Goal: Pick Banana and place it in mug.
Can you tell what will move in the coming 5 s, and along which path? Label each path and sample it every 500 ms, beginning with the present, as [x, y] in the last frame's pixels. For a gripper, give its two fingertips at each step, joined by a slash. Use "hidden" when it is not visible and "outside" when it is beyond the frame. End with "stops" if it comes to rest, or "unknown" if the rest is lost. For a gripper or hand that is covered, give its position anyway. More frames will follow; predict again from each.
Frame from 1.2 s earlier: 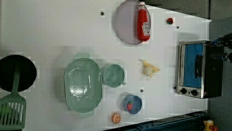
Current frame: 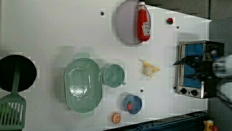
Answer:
peeled plush banana: [149, 69] [149, 69] [149, 69] [156, 68] [171, 69] [184, 66] [172, 71] [136, 81] [123, 78] [128, 75] [133, 73]
black two-finger gripper: [173, 64]/[184, 76] [151, 72]/[161, 81] [145, 69]/[153, 74] [152, 69]/[158, 73] [166, 70]/[173, 74] [178, 67]/[186, 72] [166, 73]/[175, 78] [131, 84]/[139, 88] [122, 79]/[129, 84] [137, 72]/[146, 82] [153, 65]/[163, 79]

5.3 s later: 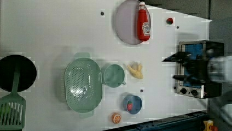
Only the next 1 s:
black two-finger gripper: [162, 61]/[173, 77] [198, 62]/[207, 79] [219, 67]/[227, 84]

